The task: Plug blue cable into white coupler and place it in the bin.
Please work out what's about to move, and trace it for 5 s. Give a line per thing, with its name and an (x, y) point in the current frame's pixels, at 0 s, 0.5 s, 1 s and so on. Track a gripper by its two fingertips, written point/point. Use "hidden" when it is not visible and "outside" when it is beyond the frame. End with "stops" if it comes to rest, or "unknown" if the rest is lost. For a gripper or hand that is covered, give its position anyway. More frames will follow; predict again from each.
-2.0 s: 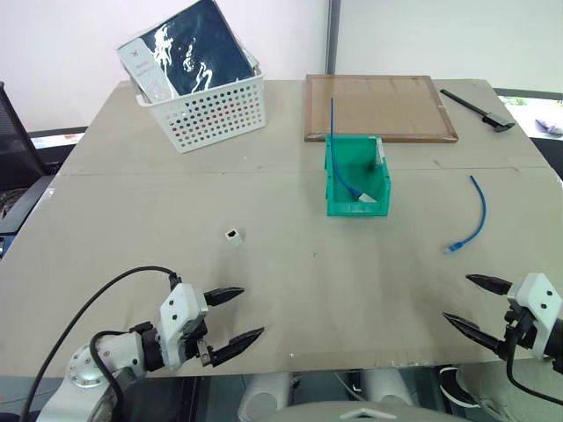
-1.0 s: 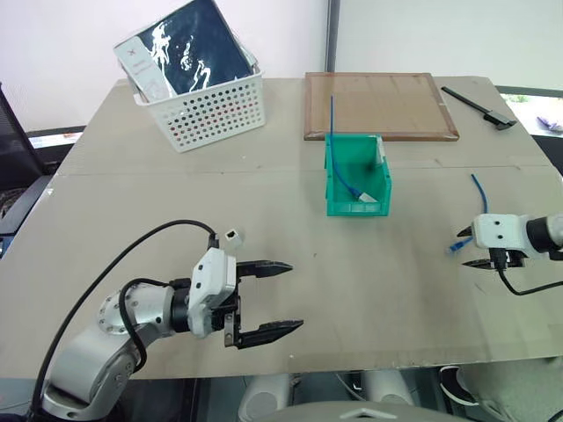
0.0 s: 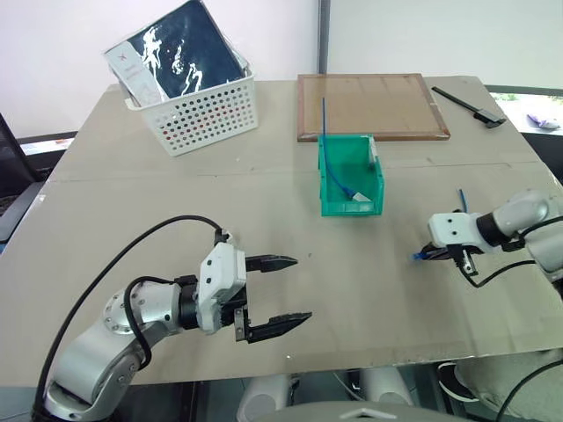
blue network cable: (457, 235) (397, 243) (381, 234) (381, 234) (381, 234) (383, 231) (430, 221) (426, 210) (431, 203) (430, 196) (423, 191)
left gripper: (298, 261)/(312, 313) (281, 272)/(294, 318) (289, 252)/(303, 295) (308, 242)/(320, 278) (326, 230)/(336, 266) (338, 247)/(340, 252) (367, 233)/(369, 240) (364, 222)/(366, 230) (361, 220)/(362, 228) (287, 202)/(302, 228) (221, 215)/(243, 240)
right gripper: (421, 251)/(421, 258) (356, 257)/(356, 263) (341, 225)/(341, 266) (413, 247)/(394, 291) (428, 267)/(402, 310) (432, 268)/(404, 309) (402, 265)/(382, 271) (381, 224)/(369, 225) (372, 215)/(366, 218) (372, 214)/(367, 217) (365, 213)/(361, 216)

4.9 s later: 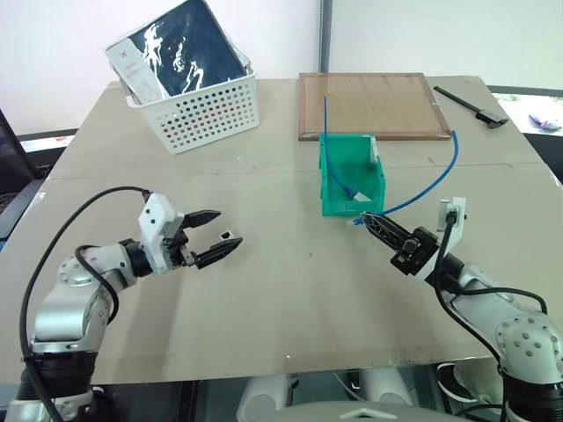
blue network cable: (423, 191) (423, 193) (426, 199) (394, 181) (363, 164) (332, 161) (314, 171) (302, 186) (298, 186) (294, 183) (294, 181)
white coupler: (229, 238) (229, 238) (226, 236) (268, 239) (310, 242) (320, 243) stops
left gripper: (222, 213)/(243, 238) (220, 223)/(242, 247) (229, 234)/(239, 239) (271, 237)/(280, 245) (314, 240)/(320, 251) (323, 241)/(330, 252) stops
right gripper: (365, 212)/(361, 215) (364, 215)/(361, 219) (369, 218)/(365, 222) (355, 220)/(352, 225) (341, 221)/(339, 229) (325, 222)/(322, 230) (320, 228)/(318, 236) stops

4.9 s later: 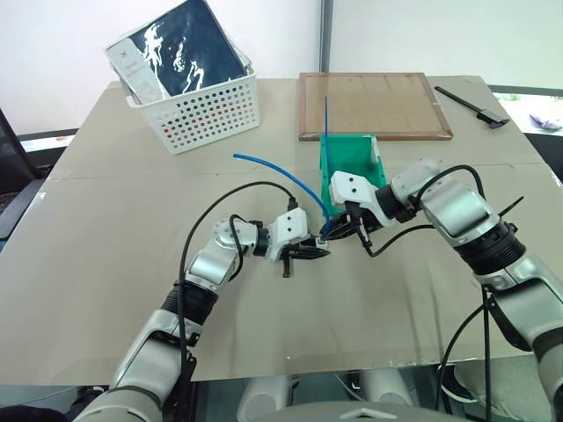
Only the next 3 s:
blue network cable: (295, 181) (292, 180) (287, 184) (286, 171) (312, 112) (322, 117) (324, 146)
white coupler: (322, 244) (323, 244) (323, 244) (327, 229) (357, 171) (362, 166) (355, 185)
left gripper: (324, 243)/(331, 253) (325, 242)/(332, 252) (325, 241)/(332, 252) (330, 229)/(338, 239) (363, 176)/(369, 183) (367, 149)/(373, 154) (337, 155)/(350, 161)
right gripper: (321, 231)/(323, 239) (318, 230)/(320, 237) (313, 223)/(314, 237) (330, 195)/(322, 228) (412, 208)/(377, 236) (447, 210)/(401, 235) (450, 205)/(404, 230)

